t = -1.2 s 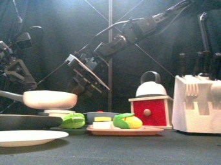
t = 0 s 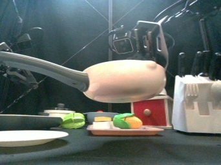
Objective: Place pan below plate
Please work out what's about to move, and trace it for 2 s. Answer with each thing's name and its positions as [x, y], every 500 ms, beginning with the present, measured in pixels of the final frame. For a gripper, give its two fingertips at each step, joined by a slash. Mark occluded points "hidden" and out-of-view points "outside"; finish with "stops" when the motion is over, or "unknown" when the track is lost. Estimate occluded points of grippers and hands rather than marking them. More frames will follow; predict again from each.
pink pan with gray handle: [111, 80] [138, 86] [142, 108] [143, 124] [145, 131]
right gripper: [130, 86]/[133, 86] [145, 97]/[148, 97] [145, 106]/[148, 106] [143, 110]/[146, 109] [138, 105]/[142, 104]

